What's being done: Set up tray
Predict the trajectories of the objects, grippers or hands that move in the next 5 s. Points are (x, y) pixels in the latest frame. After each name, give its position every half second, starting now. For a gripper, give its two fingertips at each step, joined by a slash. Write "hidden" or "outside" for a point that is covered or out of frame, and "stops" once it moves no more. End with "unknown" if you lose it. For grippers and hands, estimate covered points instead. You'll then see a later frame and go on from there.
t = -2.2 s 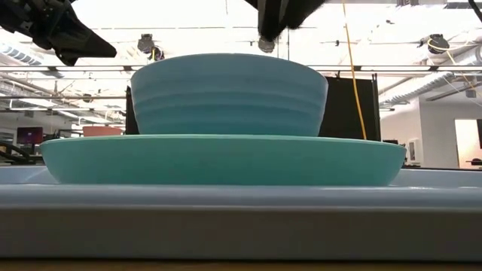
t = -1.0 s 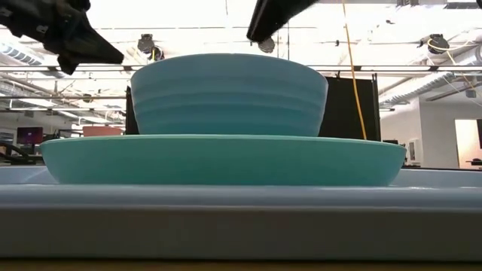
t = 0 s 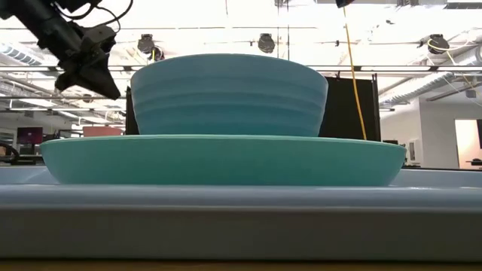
pink cup: (102, 148) (102, 148) (102, 148) (102, 148) (102, 148) (102, 148) (102, 148) (98, 148) (103, 147) (125, 142) (153, 126)
robot's left gripper: (119, 99)/(121, 97) (111, 105)/(113, 105) (110, 112)/(112, 111) (107, 113)/(116, 112) (103, 123)/(113, 124) (102, 131)/(111, 133) (102, 132)/(111, 134) (106, 133)/(107, 133) (110, 131)/(110, 131) (127, 128)/(127, 128) (152, 109)/(152, 109)

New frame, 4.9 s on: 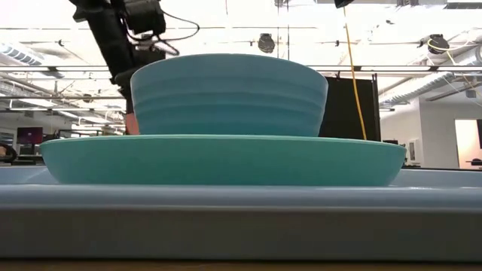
pink cup: (148, 132) (171, 105) (194, 79) (231, 74) (261, 82) (281, 93) (299, 104) (317, 115) (318, 123) (317, 129) (319, 129)
robot's left gripper: (148, 115)/(148, 115) (176, 81)/(176, 81) (193, 58)/(193, 58) (224, 53)/(224, 52) (260, 60)/(260, 60) (283, 61)/(283, 61) (306, 60)/(306, 60) (308, 86)/(308, 86) (306, 99)/(306, 99) (307, 106)/(307, 106) (311, 103)/(311, 102)

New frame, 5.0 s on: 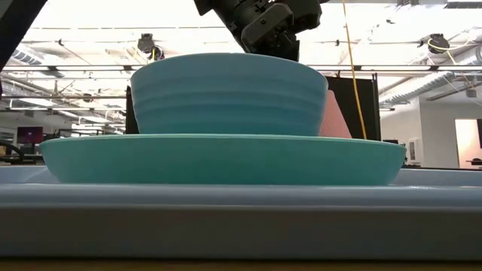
pink cup: (319, 129) (319, 129) (333, 131) (340, 134) stops
robot's left gripper: (311, 103)/(311, 102) (311, 102)/(311, 102) (312, 102)/(313, 101) (318, 98)/(320, 95) (315, 91)/(318, 90) (294, 57)/(296, 55) (285, 31)/(285, 31) (273, 33)/(273, 32) outside outside outside

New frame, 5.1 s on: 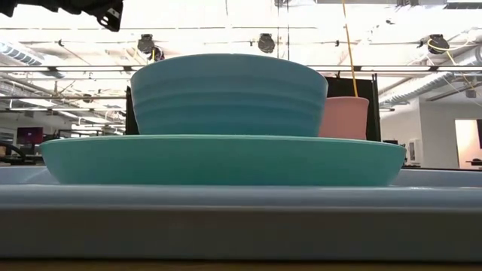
robot's left gripper: outside (133, 3)/(132, 2) (132, 7)/(130, 6) (132, 7)/(130, 5) (134, 10)/(132, 8) (134, 10)/(133, 8) (129, 25)/(129, 25) (129, 18)/(129, 18) stops

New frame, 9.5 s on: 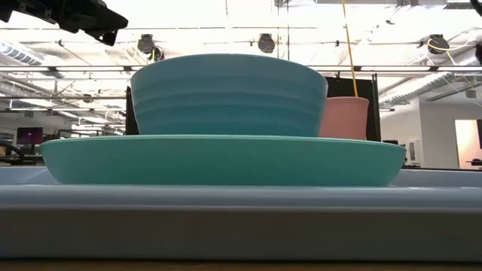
yellow cloth napkin: hidden hidden hidden hidden hidden hidden hidden (469, 86) (460, 70) (449, 75) (432, 78)
robot's left gripper: (129, 24)/(127, 23) (129, 24)/(127, 23) (129, 24)/(127, 23) (129, 24)/(127, 23) (129, 24)/(127, 23) (129, 25)/(127, 23) (129, 25)/(127, 23) (129, 26)/(126, 24) (129, 26)/(126, 24) (131, 18)/(129, 16) (134, 10)/(131, 7)
robot's right gripper: outside outside outside outside outside outside outside outside (449, 54)/(449, 54) (411, 40)/(411, 40) outside

